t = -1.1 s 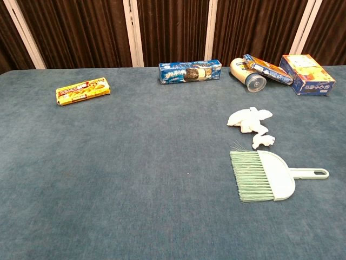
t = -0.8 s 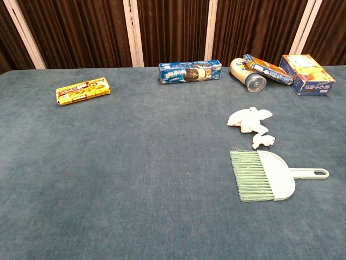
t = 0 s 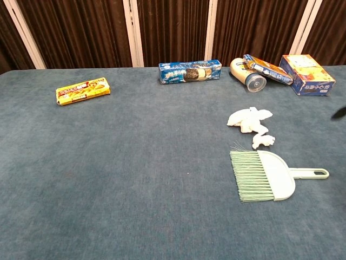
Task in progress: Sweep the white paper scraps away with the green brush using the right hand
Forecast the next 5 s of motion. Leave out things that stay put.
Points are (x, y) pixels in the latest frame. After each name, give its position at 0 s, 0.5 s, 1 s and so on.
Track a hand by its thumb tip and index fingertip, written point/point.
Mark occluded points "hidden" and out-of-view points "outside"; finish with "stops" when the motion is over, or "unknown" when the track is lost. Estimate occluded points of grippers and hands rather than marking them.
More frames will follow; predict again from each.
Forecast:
green brush: (270, 175) (270, 175) (270, 175) (270, 175) (271, 176) (272, 169) (273, 150) (261, 123) (246, 125) (274, 116) (324, 80)
white paper scrap: (240, 117) (240, 117) (240, 117) (240, 117) (240, 117) (240, 117) (240, 117) hidden hidden hidden (282, 99)
long white paper scrap: (254, 122) (254, 122) (254, 122) (254, 122) (254, 122) (254, 122) (254, 122) hidden (254, 122) hidden (271, 121)
small white paper scrap: (264, 114) (264, 114) (264, 114) (264, 114) (264, 114) (264, 114) (264, 114) hidden (264, 114) hidden (310, 109)
white paper scrap: (263, 141) (263, 141) (263, 141) (263, 141) (263, 141) (263, 141) hidden (263, 141) (263, 141) (270, 137) (295, 130)
right robot hand: (345, 154)/(331, 118) (331, 181)/(319, 164) (322, 177)/(315, 162) (315, 178)/(308, 165) (309, 180)/(303, 167) (309, 170)/(305, 159) (312, 144)/(309, 133) (300, 113)/(297, 102) (282, 110)/(278, 101) (310, 99)/(306, 90) outside

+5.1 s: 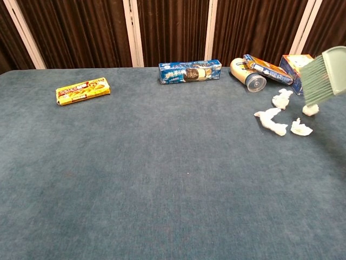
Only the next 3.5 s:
green brush: (334, 72) (279, 96) (281, 116) (342, 79) (322, 81) (276, 137) (244, 161) (245, 165)
white paper scrap: (282, 99) hidden (267, 103) stops
long white paper scrap: (271, 121) (270, 123) hidden (295, 105) (294, 109) hidden (294, 109) (294, 109)
white paper scrap: (301, 128) (301, 128) (301, 128) (319, 120) (312, 125) hidden hidden (312, 125)
right robot hand: outside (316, 71)/(311, 62) (317, 100)/(312, 92) outside outside (318, 126)/(316, 115) (303, 147)/(289, 123) (333, 140)/(303, 97)

